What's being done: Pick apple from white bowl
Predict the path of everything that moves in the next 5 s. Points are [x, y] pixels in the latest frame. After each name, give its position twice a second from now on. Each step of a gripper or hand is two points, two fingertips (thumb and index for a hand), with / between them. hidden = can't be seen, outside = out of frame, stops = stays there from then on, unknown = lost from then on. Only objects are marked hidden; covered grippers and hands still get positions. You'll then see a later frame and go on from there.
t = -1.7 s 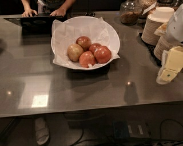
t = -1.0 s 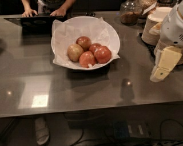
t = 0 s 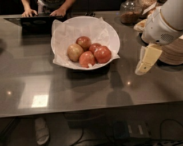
robot gripper: [137, 72]/[134, 28] [126, 67]/[122, 24] [119, 62]/[116, 24] [115, 57]/[113, 27] [112, 54]/[112, 31] [112, 54]/[112, 33] [110, 55]/[109, 34] [108, 56]/[106, 36] [106, 58]/[104, 38] [104, 59]/[103, 39] [104, 59]/[102, 41]

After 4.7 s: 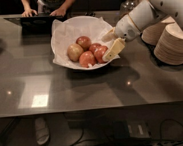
red apple: [103, 54] [103, 54] [103, 54] [102, 54] [102, 54] [101, 54] [101, 54] [100, 54] [99, 50] [103, 49] [102, 54]
robot gripper: [104, 59]/[102, 40] [104, 59]/[102, 41] [103, 59]/[102, 43] [103, 60]/[102, 44] [103, 60]/[103, 45] [102, 60]/[103, 46] [102, 60]/[103, 47] [102, 60]/[103, 47] [101, 55]/[101, 43] [101, 49]/[101, 38] [101, 41]/[101, 38]
human hand on the right: [50, 15]/[53, 16] [50, 15]/[53, 16] [50, 15]/[53, 16] [50, 15]/[53, 16] [50, 15]/[53, 16] [50, 15]/[53, 16] [50, 15]/[53, 16] [50, 15]/[53, 16] [50, 15]/[53, 16] [50, 15]/[53, 16] [52, 12]/[53, 15]

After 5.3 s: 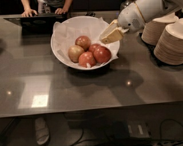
robot gripper: [101, 41]/[100, 38] [101, 44]/[100, 38] [103, 50]/[102, 32] [101, 49]/[101, 36] [101, 53]/[103, 35] [102, 58]/[104, 34] [101, 58]/[104, 37] [100, 58]/[104, 39] [100, 57]/[104, 41] [100, 58]/[104, 42] [99, 60]/[103, 44]
human hand on the left: [37, 15]/[32, 16] [45, 11]/[44, 15] [50, 11]/[50, 15] [49, 9]/[50, 13] [48, 10]/[48, 14] [47, 10]/[47, 14] [47, 10]/[47, 14] [47, 10]/[47, 14] [46, 10]/[45, 14] [46, 10]/[43, 15] [46, 10]/[43, 14]
human hand on the right: [55, 13]/[58, 14] [54, 13]/[58, 14] [54, 13]/[57, 13] [54, 13]/[57, 13] [54, 13]/[57, 14] [54, 13]/[57, 14] [54, 13]/[57, 14] [61, 15]/[64, 16] [71, 16]/[73, 17] [75, 16]/[78, 16] outside

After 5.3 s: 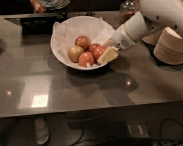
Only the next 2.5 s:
red apple: [102, 54] [102, 54] [102, 53] [103, 50] [106, 43] [107, 39]
robot gripper: [98, 62]/[103, 47] [99, 62]/[103, 47] [99, 61]/[104, 46] [100, 58]/[105, 43] [104, 52]/[107, 36] [105, 49]/[108, 32]
human hand on the left: [46, 10]/[43, 12] outside outside [22, 2]/[15, 4] [3, 1]/[1, 3] [44, 9]/[44, 14]
human hand on the right: outside outside outside outside [39, 1]/[42, 3] [54, 13]/[56, 14]

